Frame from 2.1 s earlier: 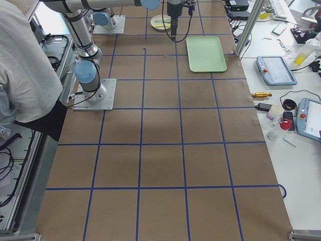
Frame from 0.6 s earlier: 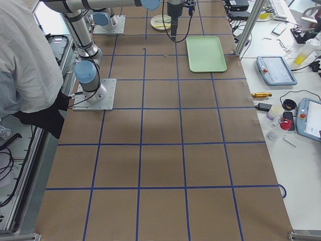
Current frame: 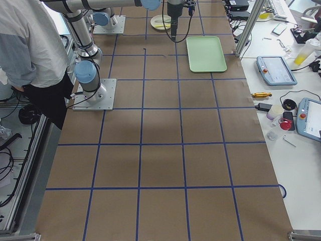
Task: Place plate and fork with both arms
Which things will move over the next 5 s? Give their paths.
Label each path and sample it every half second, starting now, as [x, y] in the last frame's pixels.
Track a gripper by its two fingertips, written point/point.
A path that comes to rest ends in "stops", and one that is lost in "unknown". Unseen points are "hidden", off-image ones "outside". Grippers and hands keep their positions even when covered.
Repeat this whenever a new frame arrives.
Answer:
white round plate: [162, 23] [162, 23] [162, 23] [162, 23] [162, 23] [163, 23] [163, 22] [164, 22] [167, 21] [172, 20] [177, 19]
yellow plastic fork: [164, 26] [164, 26] [164, 26] [164, 26] [164, 26] [164, 26] [164, 26] [165, 25] [168, 25] [173, 24] [178, 23]
pale green spoon: [162, 22] [162, 22] [162, 22] [162, 22] [162, 22] [163, 22] [163, 21] [164, 21] [167, 21] [172, 20] [177, 20]
robot's left gripper: outside outside outside [168, 1]/[169, 6] [164, 7]/[164, 11] [163, 12]/[163, 16] [162, 14]/[162, 17] [162, 15]/[162, 16] [164, 14]/[164, 14] [170, 11]/[170, 11] [177, 12]/[177, 12]

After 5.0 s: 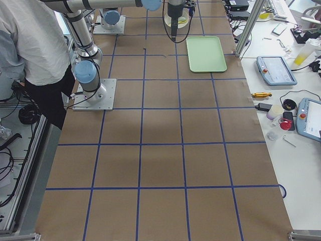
white round plate: [177, 19] [183, 23] [195, 36] [201, 45] [203, 49] [203, 52] stops
yellow plastic fork: [178, 23] [184, 26] [196, 39] [202, 48] [204, 53] [205, 55] stops
pale green spoon: [177, 20] [183, 23] [195, 36] [201, 46] [203, 50] [203, 53] stops
robot's left gripper: [176, 12]/[176, 12] [184, 20]/[184, 20] [193, 30]/[193, 30] [199, 39]/[199, 39] [200, 43]/[200, 43] [201, 43]/[201, 43] [201, 42]/[203, 43] [198, 33]/[200, 37] [186, 22]/[188, 27] [180, 1]/[181, 6] outside

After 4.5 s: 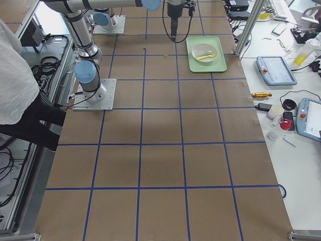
robot's left gripper: outside/[181, 4] outside outside outside stops
robot's right gripper: [174, 31]/[173, 41] [174, 31]/[173, 41] [179, 35]/[179, 44] [184, 45]/[185, 54] [188, 50]/[193, 58] [195, 50]/[201, 59] [202, 52]/[208, 60] [201, 55]/[206, 61] stops

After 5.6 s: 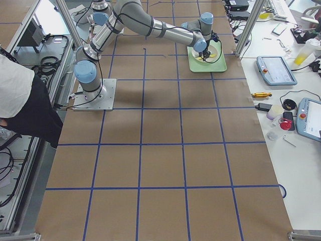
yellow plastic fork: [206, 57] [206, 56] [205, 56] [205, 57] [205, 59] [205, 62] [204, 64] [204, 65] stops
robot's right gripper: [200, 56]/[204, 60] [200, 57]/[202, 60] [200, 57]/[201, 59] [200, 51]/[202, 53] [200, 57]/[201, 59] [201, 60]/[202, 62] [199, 64]/[199, 66] [199, 64]/[199, 67] [199, 60]/[201, 69] [197, 45]/[199, 55] [182, 26]/[184, 36]

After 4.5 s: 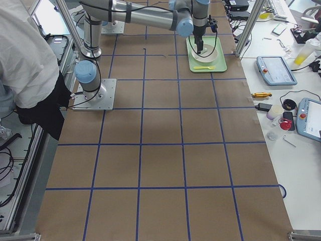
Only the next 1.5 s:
robot's right gripper: [196, 43]/[198, 53] [181, 26]/[183, 36] [176, 26]/[177, 36] [176, 26]/[177, 36]

